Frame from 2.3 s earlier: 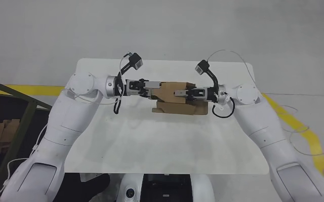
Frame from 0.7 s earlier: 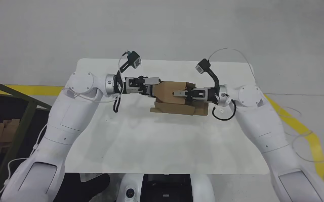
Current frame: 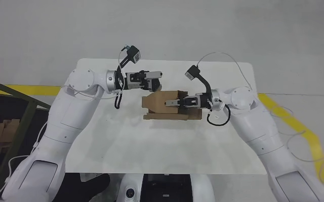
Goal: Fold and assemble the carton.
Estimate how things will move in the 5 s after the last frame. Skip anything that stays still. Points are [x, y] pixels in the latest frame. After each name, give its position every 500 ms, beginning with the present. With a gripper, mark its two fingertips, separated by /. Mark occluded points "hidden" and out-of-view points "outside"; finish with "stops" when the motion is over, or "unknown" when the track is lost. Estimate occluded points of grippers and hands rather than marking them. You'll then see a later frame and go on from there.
brown cardboard carton: [171, 105] [174, 101] [178, 96] [180, 93] [179, 89] [179, 85] [179, 80] [181, 82] [183, 85] [187, 88] [191, 89]
robot's left gripper: [160, 85]/[161, 74] [160, 84]/[161, 74] [156, 86]/[157, 75] [160, 87]/[161, 75] [161, 92]/[161, 83] [166, 99]/[168, 92] [168, 97]/[171, 89] [168, 97]/[170, 89] [161, 93]/[162, 83] [148, 86]/[149, 74] [146, 91]/[146, 78]
robot's right gripper: [165, 103]/[165, 103] [164, 101]/[164, 101] [175, 88]/[175, 88] [176, 87]/[176, 87] [178, 80]/[178, 80] [176, 79]/[176, 79] [173, 81]/[173, 81] [171, 82]/[171, 82] [176, 81]/[176, 81] [181, 85]/[181, 85] [191, 86]/[191, 86]

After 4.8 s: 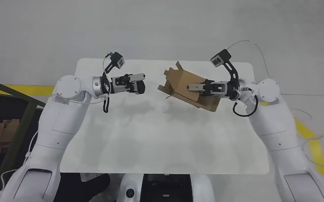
robot's left gripper: [145, 87]/[144, 76] [150, 94]/[151, 81] [148, 86]/[150, 80] [142, 74]/[149, 86] [136, 66]/[147, 85] [136, 66]/[147, 85] [127, 58]/[144, 78] [134, 66]/[145, 93] [145, 72]/[151, 107] [156, 90]/[156, 125] [165, 100]/[161, 135]

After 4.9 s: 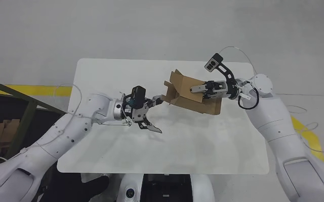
brown cardboard carton: [192, 94] [191, 97] [189, 99] [187, 102] [187, 103] [187, 103] [186, 103] stops
robot's left gripper: [164, 98]/[161, 134] [167, 99]/[162, 135] [168, 98]/[162, 136] [170, 97]/[164, 134] [171, 95]/[165, 132] [173, 104]/[171, 121] [171, 100]/[168, 120] [169, 99]/[167, 116] [167, 96]/[166, 111] [167, 93]/[166, 106] [169, 95]/[169, 109]
robot's right gripper: [190, 90]/[190, 90] [185, 94]/[185, 95] [183, 97]/[183, 97] [181, 100]/[181, 100] [181, 102]/[181, 102] [181, 102]/[181, 102] [180, 102]/[180, 102] stops

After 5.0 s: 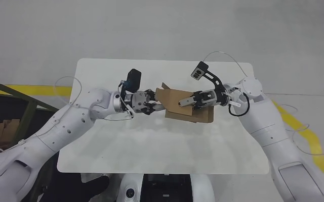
robot's left gripper: [169, 95]/[169, 109] [169, 93]/[169, 108] [151, 69]/[157, 93] [149, 64]/[160, 84] [152, 69]/[161, 91] [154, 76]/[157, 104] [152, 72]/[154, 99] [152, 69]/[160, 86] [158, 79]/[162, 99] [162, 82]/[166, 104] [163, 81]/[167, 104]
robot's right gripper: [179, 104]/[178, 104] [179, 104]/[179, 104] [178, 105]/[178, 105] [174, 113]/[174, 113] [175, 111]/[175, 111] [177, 107]/[177, 107] [177, 107]/[177, 107] [175, 111]/[175, 111] [177, 109]/[177, 109] [176, 110]/[176, 110] [175, 111]/[175, 111]

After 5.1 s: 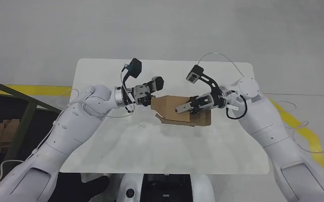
brown cardboard carton: [182, 110] [186, 106] [186, 104] [184, 105] [186, 104] [187, 102] [184, 104] stops
robot's left gripper: [163, 81]/[167, 104] [155, 78]/[158, 97] [158, 88]/[159, 112] [163, 88]/[167, 110] [159, 83]/[163, 104] [149, 77]/[153, 98] [151, 79]/[159, 96] [150, 79]/[159, 95] [154, 82]/[161, 98] [152, 77]/[159, 92] [154, 78]/[160, 92]
robot's right gripper: [176, 111]/[175, 111] [180, 105]/[180, 105] [181, 102]/[181, 102] [177, 105]/[177, 105] [179, 102]/[179, 102] [179, 100]/[179, 100] [174, 102]/[174, 102] [176, 102]/[175, 102] [174, 102]/[174, 102] [173, 104]/[173, 104] [173, 105]/[173, 105]

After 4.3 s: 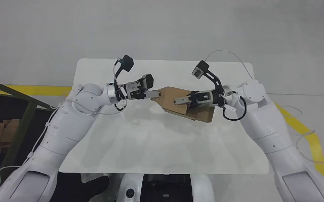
brown cardboard carton: [184, 104] [184, 104] [184, 105] [185, 105] [186, 106] [186, 107] [186, 107] [186, 107] [187, 107] [183, 111] [178, 115]
robot's left gripper: [153, 80]/[160, 95] [153, 77]/[160, 91] [155, 78]/[161, 93] [155, 82]/[160, 98] [158, 85]/[164, 102] [161, 86]/[167, 103] [164, 87]/[169, 104] [163, 85]/[169, 102] [150, 76]/[157, 93] [142, 78]/[148, 103] [138, 75]/[146, 104]
robot's right gripper: [174, 102]/[174, 102] [173, 104]/[173, 104] [173, 105]/[173, 105] [175, 103]/[174, 104] [175, 105]/[175, 105] [175, 106]/[175, 106] [174, 107]/[174, 107] [174, 107]/[174, 107] [174, 106]/[174, 106] [172, 106]/[172, 106] [165, 114]/[165, 115]

